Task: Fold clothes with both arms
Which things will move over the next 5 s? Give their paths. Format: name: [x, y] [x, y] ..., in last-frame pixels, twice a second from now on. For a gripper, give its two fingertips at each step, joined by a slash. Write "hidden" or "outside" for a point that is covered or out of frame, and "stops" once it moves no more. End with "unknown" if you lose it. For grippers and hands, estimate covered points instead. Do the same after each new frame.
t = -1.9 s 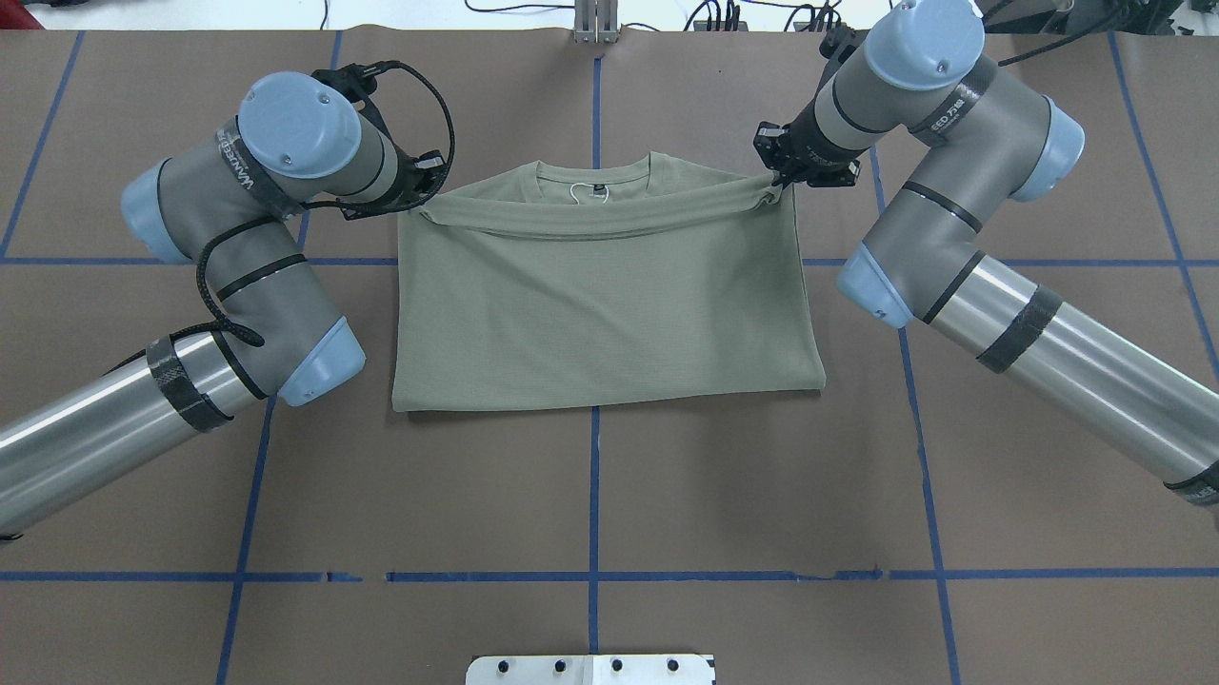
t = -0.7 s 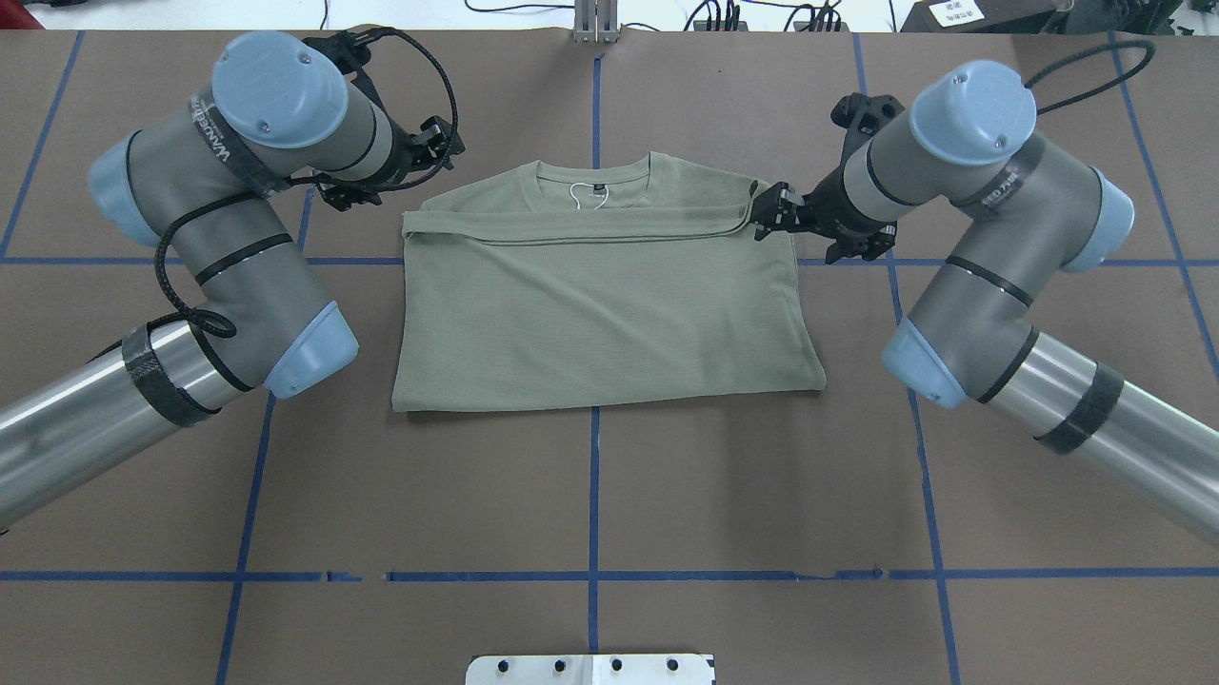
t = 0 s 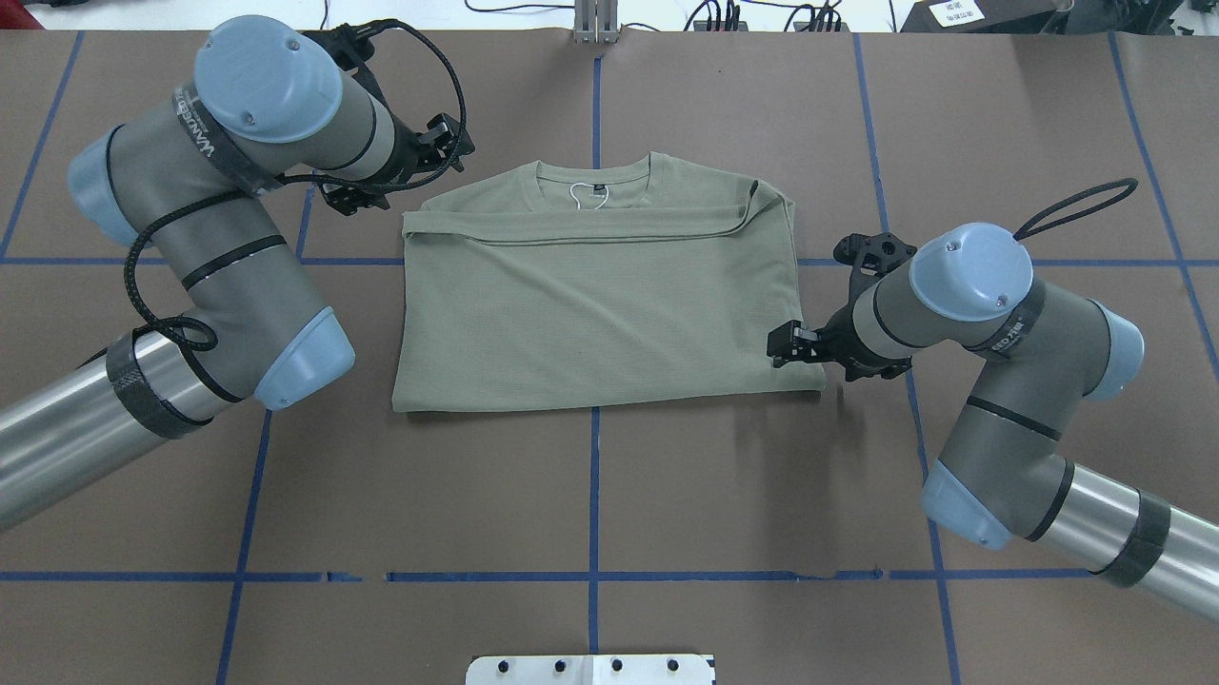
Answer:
olive green T-shirt: [604, 291] [604, 291] [605, 291] [621, 306] [676, 362] [731, 419] [773, 462] stops
robot's left gripper: [387, 199]/[455, 165] [391, 199]/[459, 165] [392, 199]/[461, 165] [396, 198]/[465, 163] [406, 209]/[474, 172] [411, 218]/[480, 181] [432, 260]/[504, 225] [483, 392]/[552, 356] [511, 480]/[574, 439] [517, 481]/[573, 444] [541, 466]/[553, 458]
robot's right gripper: [778, 359]/[844, 372] [781, 374]/[829, 382] [804, 379]/[805, 379] [842, 400]/[843, 400] [904, 492]/[905, 492] [969, 669]/[970, 669] [942, 665]/[993, 666] [898, 476]/[975, 492] [883, 408]/[956, 429] [884, 398]/[958, 420] [889, 390]/[963, 414]

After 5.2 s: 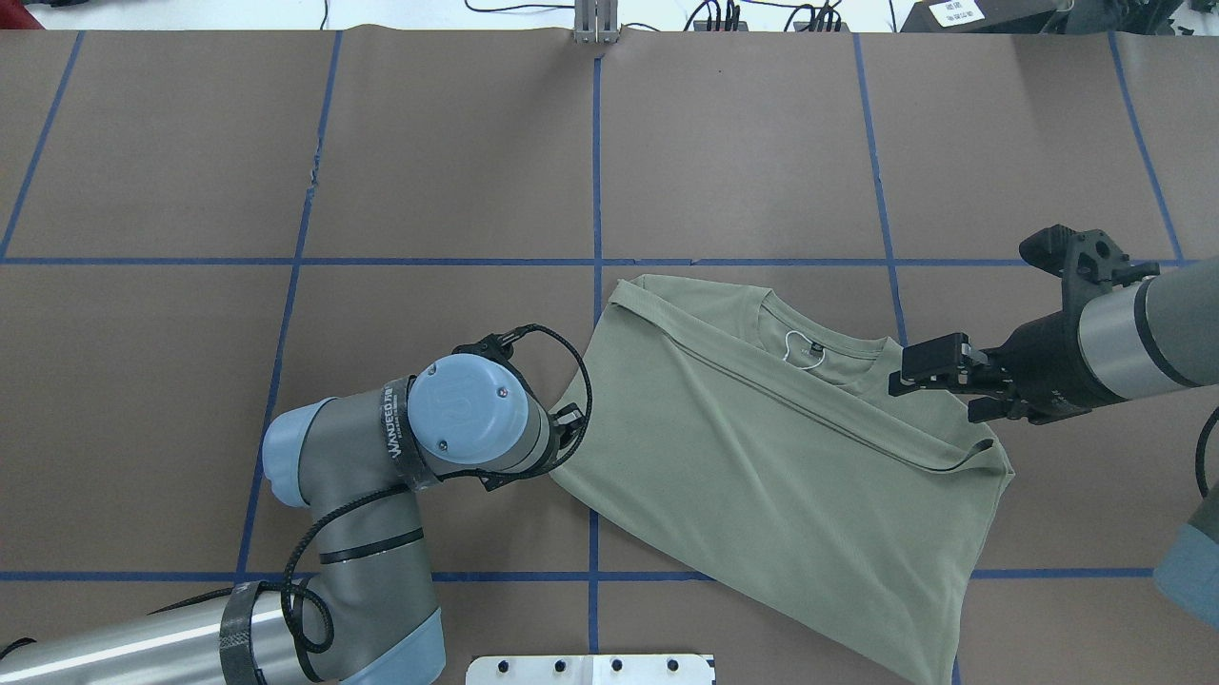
olive green T-shirt: [773, 462] [758, 447] [715, 410] [669, 371] [630, 337] [625, 326] [620, 315] stops
robot's left gripper: [546, 455]/[548, 453] [525, 391]/[527, 390] [471, 299]/[473, 298] [465, 218]/[467, 217] [505, 150]/[507, 150] [531, 115]/[548, 110] [499, 93]/[561, 77] [460, 119]/[524, 107] [380, 173]/[447, 165] [352, 185]/[426, 180] [353, 188]/[426, 183]
robot's right gripper: [892, 386]/[965, 411] [898, 373]/[971, 400] [890, 358]/[962, 384] [879, 347]/[951, 373] [881, 345]/[953, 372] [885, 346]/[957, 373] [875, 349]/[947, 373] [805, 365]/[880, 376] [680, 376]/[755, 369] [647, 421]/[717, 404] [657, 431]/[724, 413]

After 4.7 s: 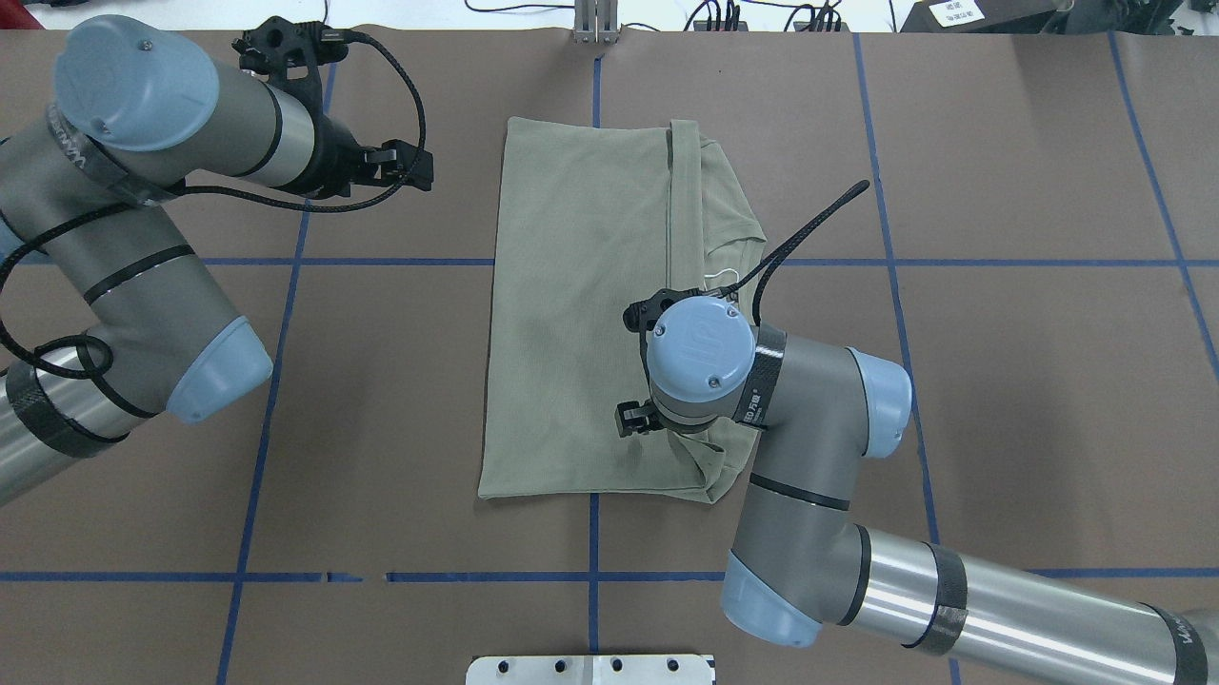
robot's left gripper: [352, 186]/[426, 182] [353, 190]/[427, 185] [357, 194]/[430, 189] [364, 204]/[437, 199] stops
robot's right gripper: [648, 426]/[716, 408] [661, 433]/[728, 415] [682, 430]/[750, 413] [706, 428]/[775, 410] [701, 428]/[770, 410] [678, 420]/[746, 403] [686, 411]/[753, 392] [688, 408]/[755, 389] [701, 401]/[768, 383] [759, 399]/[826, 381] [731, 371]/[801, 353]

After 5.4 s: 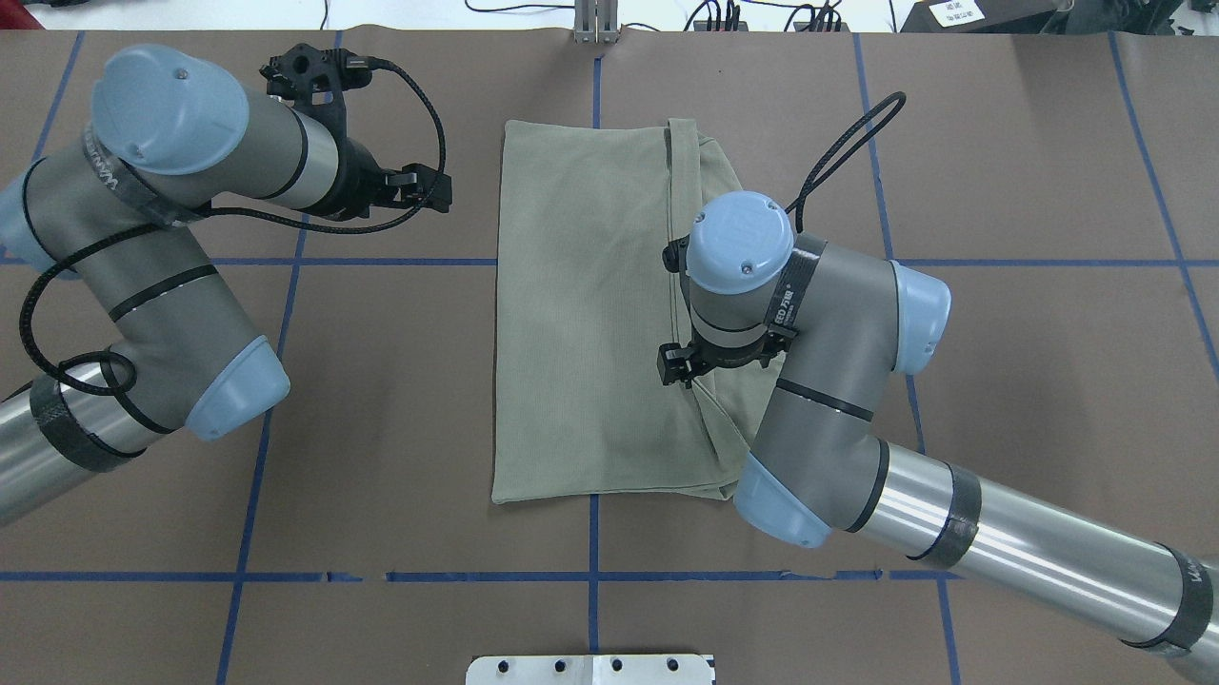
olive green T-shirt: [623, 312] [623, 312] [624, 312] [645, 310] stops
robot's right gripper: [690, 381]/[759, 362] [690, 405]/[757, 384] [707, 404]/[773, 383] [745, 393]/[811, 374] [783, 380]/[850, 359] [793, 351]/[860, 329] [745, 307]/[811, 282] [707, 273]/[767, 249] [714, 260]/[773, 235] [758, 229]/[816, 202] [759, 196]/[818, 169]

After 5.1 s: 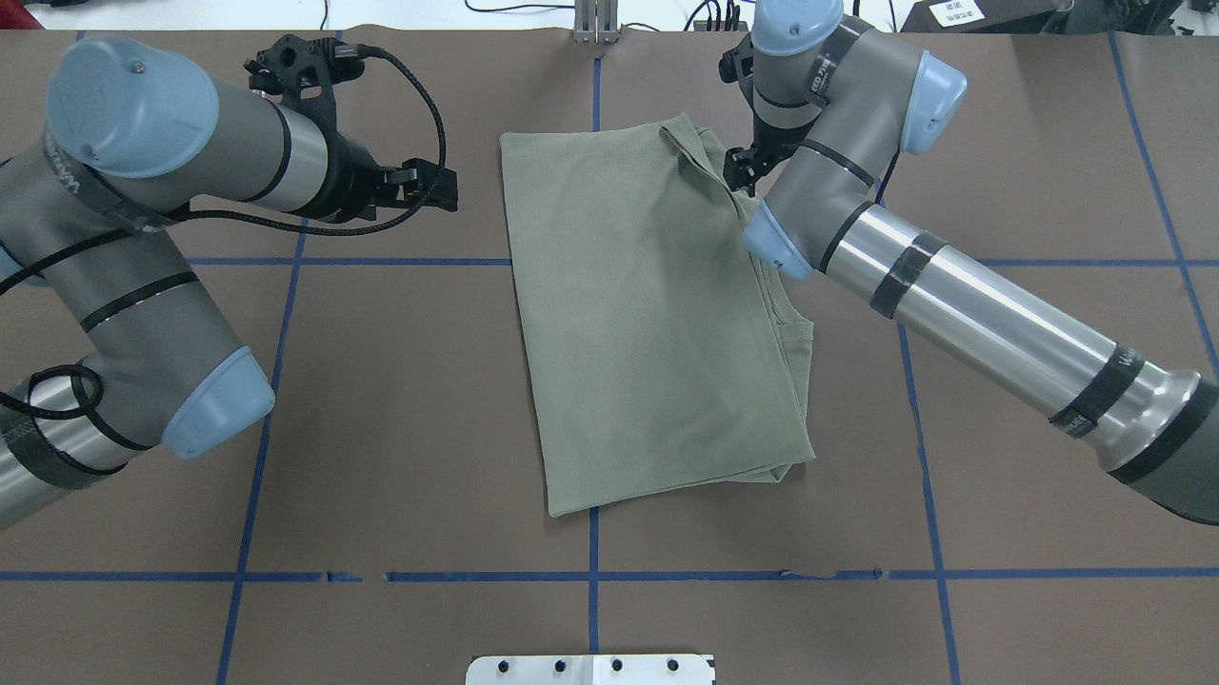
robot's left gripper: [378, 209]/[452, 201] [375, 210]/[450, 202] [376, 209]/[450, 201] [374, 209]/[449, 201] [375, 210]/[449, 202] [377, 213]/[451, 204] [430, 285]/[503, 267] [519, 448]/[587, 415] [543, 493]/[607, 455] [556, 480]/[617, 443] [551, 480]/[610, 444]
robot's right gripper: [749, 190]/[808, 163] [696, 171]/[755, 144] [690, 187]/[746, 161] [703, 182]/[757, 156] [739, 148]/[796, 124] [762, 137]/[819, 113] [742, 131]/[803, 111] [771, 179]/[837, 167] [803, 208]/[872, 202] stops

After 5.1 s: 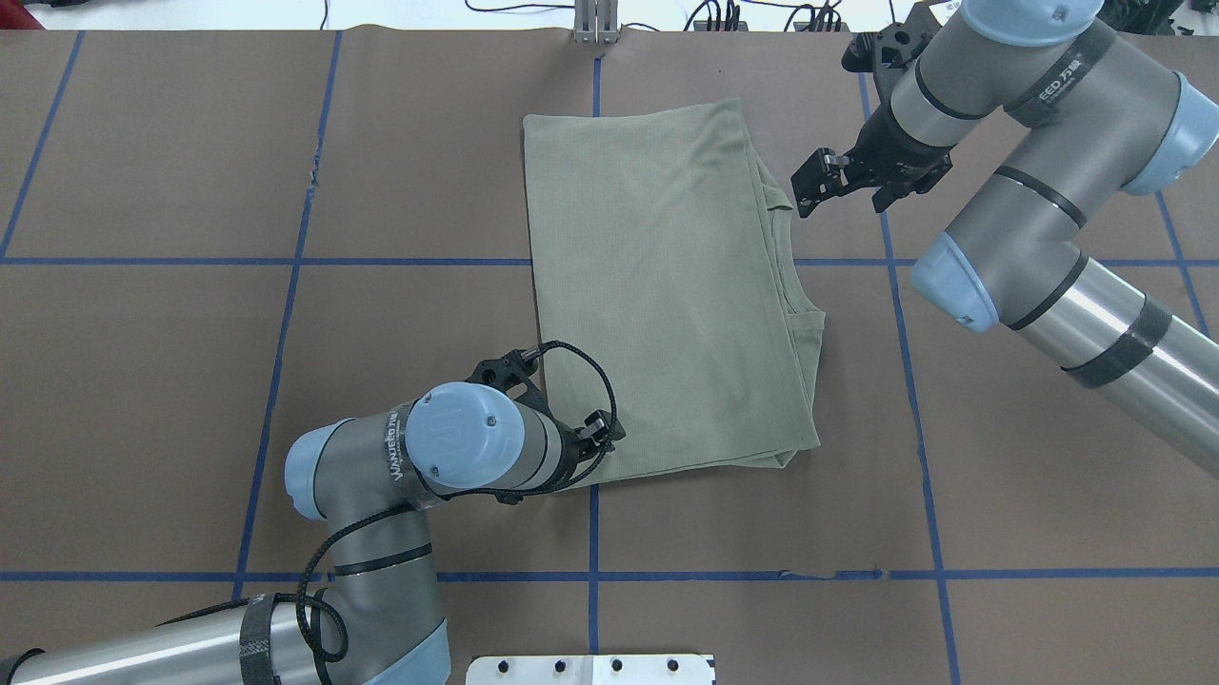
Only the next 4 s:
robot's left gripper: [549, 480]/[609, 444] [545, 481]/[605, 446] [554, 480]/[604, 450] [571, 472]/[595, 458] [582, 464]/[585, 462] [561, 470]/[565, 468] [558, 479]/[562, 477] stops
robot's right gripper: [803, 211]/[872, 206] [802, 213]/[871, 208] [803, 214]/[872, 210] [802, 216]/[871, 211] [791, 227]/[860, 225] [742, 276]/[814, 288] [723, 370]/[795, 396] [742, 439]/[808, 476] [746, 461]/[810, 499]

